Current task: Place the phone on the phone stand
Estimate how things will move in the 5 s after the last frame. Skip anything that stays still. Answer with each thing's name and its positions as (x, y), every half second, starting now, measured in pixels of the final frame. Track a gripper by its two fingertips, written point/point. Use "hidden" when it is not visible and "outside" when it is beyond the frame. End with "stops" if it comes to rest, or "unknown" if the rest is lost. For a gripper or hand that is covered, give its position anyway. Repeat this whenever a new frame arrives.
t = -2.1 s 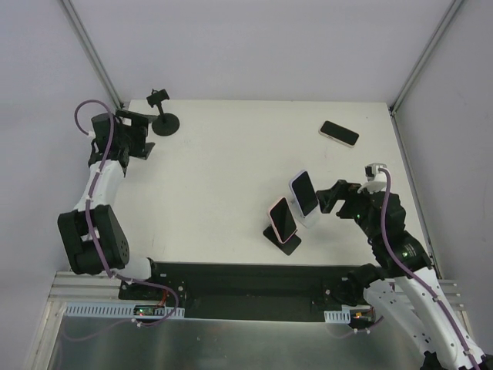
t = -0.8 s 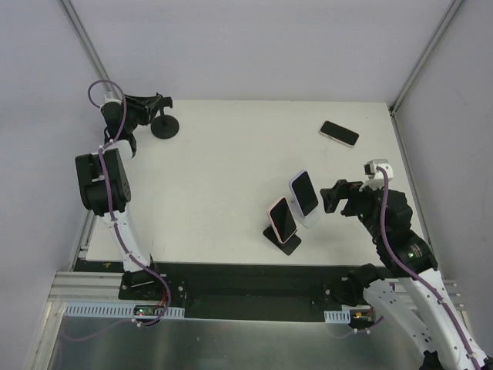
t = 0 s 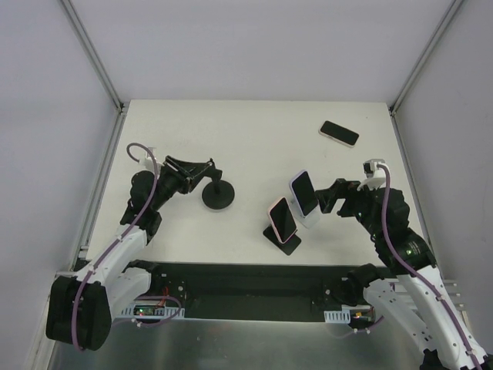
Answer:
black round-base phone stand: (217, 188) (219, 197) stops
robot's left gripper: (207, 170)/(208, 164) (213, 183)/(214, 176) (215, 194)/(213, 176) (203, 194)/(213, 182) (198, 195)/(217, 195) (198, 195)/(218, 197) (200, 196)/(220, 197) (204, 197)/(223, 198) stops
robot's right gripper: (317, 191)/(342, 190) (310, 192)/(334, 194) (310, 192)/(333, 194) (331, 126)/(356, 135) (344, 110)/(360, 124) (345, 111)/(355, 128) (333, 134)/(349, 146) (316, 137)/(338, 138) (322, 145)/(345, 143) (322, 145)/(345, 144) (328, 149)/(351, 145)

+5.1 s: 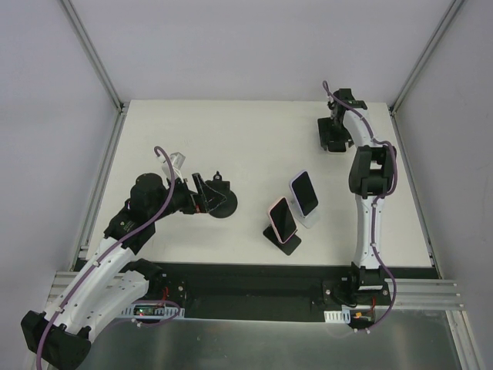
black phone with cream case: (336, 136) (336, 136) (333, 166) (330, 180) (329, 179) (343, 151) (282, 161) hidden hidden (217, 164) (228, 168)
robot's left gripper: (207, 197)/(225, 197) (208, 198)/(226, 197) (209, 198)/(227, 197) (209, 198)/(226, 198) (208, 198)/(224, 198) (201, 181)/(219, 184) (231, 160)/(245, 164) (252, 183)/(257, 186) (219, 171)/(221, 172) (221, 168)/(223, 169) (226, 170)/(226, 172)
robot's right gripper: (327, 149)/(350, 146) (329, 151)/(346, 149) (324, 177)/(342, 177) (318, 193)/(342, 192) (321, 184)/(338, 183) (334, 156)/(354, 153) (276, 168)/(290, 148) (259, 196)/(266, 171) (267, 203)/(283, 174) (237, 180)/(247, 166) (243, 166)/(244, 163)

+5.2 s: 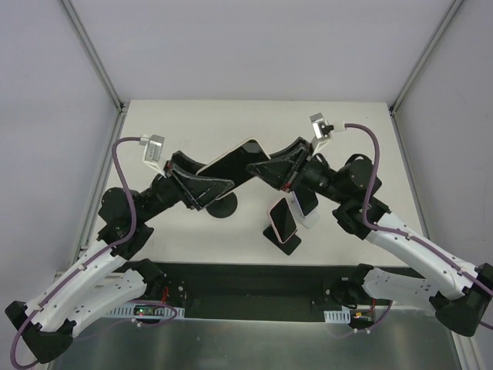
black round-base phone stand: (221, 197) (221, 197) hidden (221, 197) (221, 197) (221, 197) (221, 197) (221, 199) (221, 201) (221, 207) (223, 217)
black phone with cream case: (232, 169) (246, 201) (243, 223) (236, 215) (235, 210) (194, 197) (160, 187) (178, 195) (197, 203) (225, 210) (250, 200)
robot's left gripper: (231, 169)/(232, 179) (224, 173)/(233, 198) (248, 208)/(248, 211) (235, 200)/(236, 203) (237, 196)/(238, 199) (231, 195)/(232, 197) (157, 175)/(160, 176) (168, 183)/(171, 184) (176, 186)/(179, 187) (232, 200)/(233, 203) (253, 190)/(253, 193)
robot's right gripper: (247, 164)/(248, 161) (259, 187)/(259, 185) (248, 212)/(247, 209) (246, 224)/(244, 204) (236, 220)/(235, 218) (233, 222)/(236, 205) (222, 193)/(236, 188) (222, 189)/(234, 185) (230, 186)/(231, 186) (235, 190)/(235, 189) (237, 195)/(237, 195)

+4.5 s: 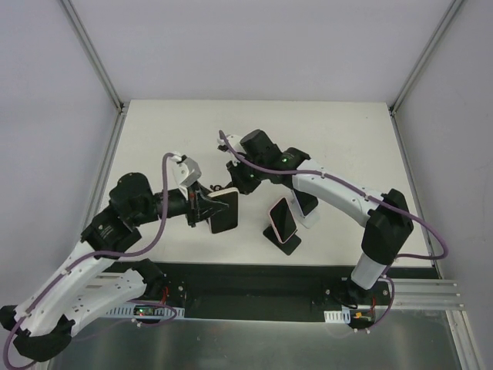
black round-base phone stand: (221, 206) (223, 217) (221, 215) (220, 215) (220, 217) (223, 203) (227, 203) (206, 192) (205, 205) (214, 212) (217, 215)
black phone with cream case: (223, 210) (248, 200) (246, 197) (245, 197) (244, 199) (230, 196) (228, 190) (207, 176) (209, 192) (216, 202) (218, 204)
robot's left gripper: (228, 200)/(229, 203) (254, 194)/(254, 197) (250, 187)/(250, 189) (247, 187)/(247, 189) (248, 190)/(248, 192) (226, 182)/(228, 183) (220, 176)/(223, 177) (197, 167)/(201, 167) (203, 184)/(206, 185) (217, 194)/(219, 196) (218, 193)/(221, 195)
robot's right gripper: (234, 189)/(235, 189) (237, 195)/(238, 194) (237, 193)/(237, 193) (235, 192)/(235, 192) (235, 196)/(235, 195) (235, 187)/(235, 187) (241, 184)/(242, 184) (219, 201)/(220, 200) (225, 204)/(238, 181) (219, 211)/(222, 193) (223, 204)/(224, 199)

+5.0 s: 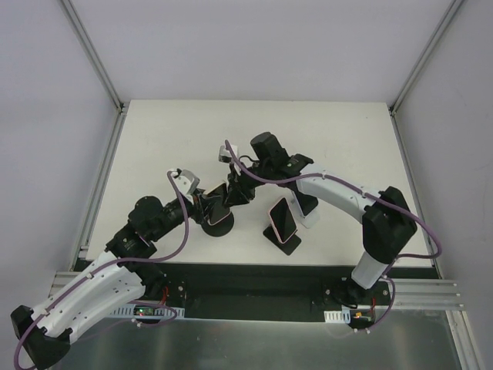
black round-base phone stand: (217, 215) (218, 215) (218, 215) (218, 215) (218, 215) (229, 202) (272, 163) (315, 183) (324, 183) stops
black phone with cream case: (218, 203) (221, 205) (219, 205) (218, 205) (216, 206) (228, 190) (275, 146) (322, 163) (335, 165) (339, 167) (340, 167)
robot's left gripper: (218, 193)/(221, 195) (213, 188)/(227, 197) (183, 180)/(207, 188) (174, 184)/(199, 189) (172, 186)/(198, 191) (168, 185)/(194, 190) (163, 183)/(190, 189) (169, 181)/(196, 188) (171, 180)/(197, 189) (173, 181)/(199, 190) (176, 172)/(202, 183)
robot's right gripper: (224, 204)/(224, 199) (221, 218)/(232, 197) (210, 209)/(231, 190) (206, 204)/(232, 191) (200, 205)/(227, 191) (201, 194)/(224, 182) (271, 125)/(293, 115) (323, 144)/(342, 133) (322, 154)/(341, 143) (324, 157)/(344, 144) (359, 133)/(395, 127)

